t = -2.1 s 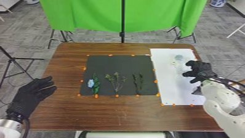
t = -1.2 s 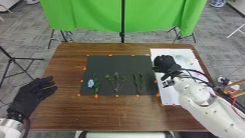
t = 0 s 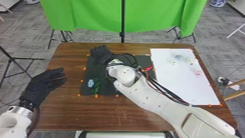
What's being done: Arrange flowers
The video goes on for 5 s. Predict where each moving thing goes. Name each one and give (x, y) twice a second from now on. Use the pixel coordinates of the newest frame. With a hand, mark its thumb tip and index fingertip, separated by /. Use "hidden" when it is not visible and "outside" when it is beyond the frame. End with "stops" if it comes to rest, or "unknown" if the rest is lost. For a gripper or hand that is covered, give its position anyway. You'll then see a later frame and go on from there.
pink flower: (198, 72) (198, 72) (198, 72) (198, 72) (198, 72) (198, 72) (198, 72) (196, 74) (178, 73) (136, 60) (124, 64)
left hand: (49, 70)/(63, 69) (53, 67)/(66, 67) (52, 68)/(65, 68) (51, 69)/(65, 68) (49, 71)/(63, 69) (46, 73)/(60, 72) (43, 75)/(57, 74) stops
right hand: (95, 63)/(91, 54) (96, 65)/(93, 59) (92, 64)/(90, 56) (88, 62)/(87, 53) (95, 61)/(95, 51) (150, 65)/(152, 54) (194, 71)/(198, 59) (195, 79)/(199, 71) (178, 74)/(181, 70) (138, 62)/(139, 57) (126, 66)/(126, 60)

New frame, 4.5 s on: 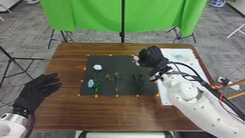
pink flower: (136, 60) (124, 64) (113, 68) (111, 70) (112, 70) stops
right hand: (138, 62)/(139, 57) (126, 66)/(126, 60) (114, 69)/(112, 63) (125, 66)/(123, 58) (142, 60)/(141, 51) (158, 57)/(158, 48) (169, 63)/(170, 55) (171, 65)/(173, 57) (170, 66)/(172, 58) (168, 65)/(170, 58) (167, 67)/(170, 59)

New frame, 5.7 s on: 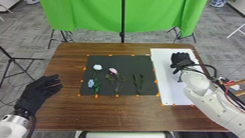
large cream flower: (191, 61) (190, 61) (189, 61) (189, 61) (189, 61) (189, 61) (189, 61) (189, 61) (189, 61) (186, 60) (178, 60)
left hand: (44, 76)/(58, 76) (44, 77)/(58, 76) (45, 77)/(59, 76) (46, 76)/(60, 75) (46, 76)/(60, 75) (46, 76)/(60, 75) (46, 76)/(60, 75) (45, 77)/(59, 76) (44, 77)/(59, 76) (41, 71)/(55, 70) (37, 64)/(51, 63)
right hand: (171, 66)/(172, 60) (151, 66)/(150, 59) (132, 68)/(130, 61) (126, 73)/(122, 66) (124, 76)/(120, 68) (125, 69)/(123, 61) (138, 64)/(138, 56) (167, 66)/(170, 56) (189, 68)/(194, 56) (186, 66)/(190, 57) (180, 65)/(183, 60)

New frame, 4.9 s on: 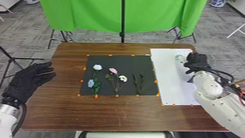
large cream flower: (183, 60) (161, 62) (140, 64) (139, 66) (139, 68) stops
left hand: (37, 64)/(51, 63) (39, 66)/(53, 65) (42, 68)/(56, 67) (42, 68)/(56, 68) (41, 69)/(56, 68) stops
right hand: (184, 65)/(187, 59) (164, 67)/(165, 61) (143, 68)/(143, 62) (143, 70)/(142, 62) (144, 70)/(142, 62) (150, 68)/(148, 59) (169, 64)/(169, 52) (165, 66)/(165, 55) (156, 69)/(155, 61) (147, 73)/(146, 67) (144, 79)/(143, 72)

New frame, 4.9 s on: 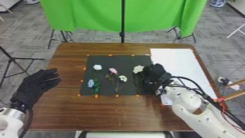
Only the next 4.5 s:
left hand: (42, 70)/(57, 69) (42, 70)/(57, 69) (42, 70)/(57, 69) (38, 69)/(53, 67) (35, 66)/(50, 63) (38, 68)/(52, 63) (44, 71)/(57, 66) (47, 70)/(60, 65) stops
right hand: (144, 79)/(143, 72) (145, 80)/(144, 72) (144, 76)/(140, 73) (166, 53)/(162, 52) (186, 42)/(181, 50) (196, 53)/(185, 55) (200, 61)/(182, 54) (201, 59)/(182, 52) (201, 61)/(183, 54) (200, 62)/(181, 55)

